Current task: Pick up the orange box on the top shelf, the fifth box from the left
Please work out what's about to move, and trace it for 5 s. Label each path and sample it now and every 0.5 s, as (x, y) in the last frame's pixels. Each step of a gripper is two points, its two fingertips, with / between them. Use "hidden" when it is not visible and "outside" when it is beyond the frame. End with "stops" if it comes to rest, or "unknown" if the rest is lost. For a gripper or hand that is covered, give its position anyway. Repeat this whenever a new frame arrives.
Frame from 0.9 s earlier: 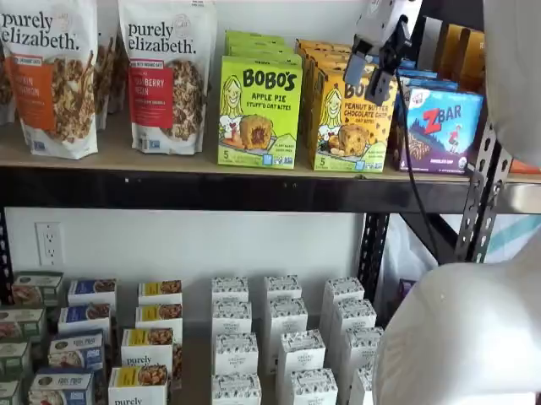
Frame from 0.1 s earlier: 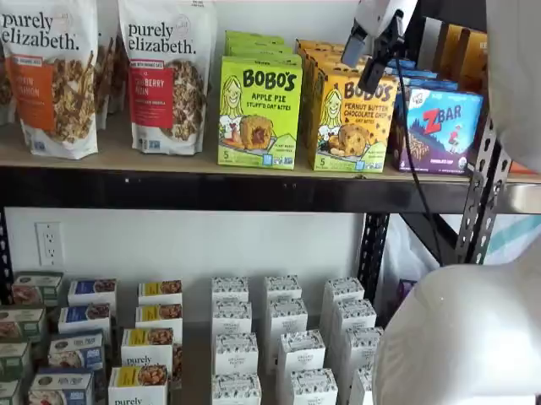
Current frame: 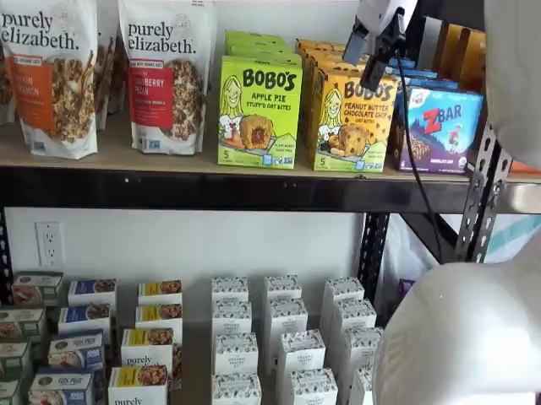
robot gripper: (350, 62)/(368, 89) (354, 57)/(371, 83) (351, 63)/(368, 90) (351, 72)/(368, 98) (352, 80)/(369, 105) (353, 84)/(370, 108) (353, 87)/(369, 111) (354, 92)/(366, 113) (354, 96)/(364, 116) (355, 100)/(362, 117) (356, 103)/(360, 116)

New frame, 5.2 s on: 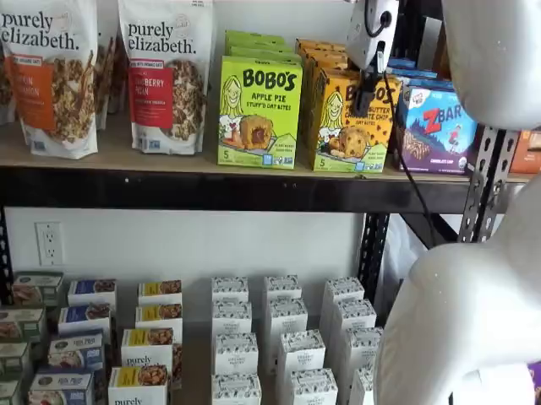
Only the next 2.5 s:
orange Bobo's peanut butter oat bites box: (354, 121) (353, 120) (356, 117) (362, 114) (372, 116) (385, 121)
robot gripper: (356, 104)/(359, 116) (355, 103)/(358, 116) (358, 100)/(361, 111) (363, 95)/(367, 107) (374, 97)/(378, 109) (386, 102)/(392, 115)

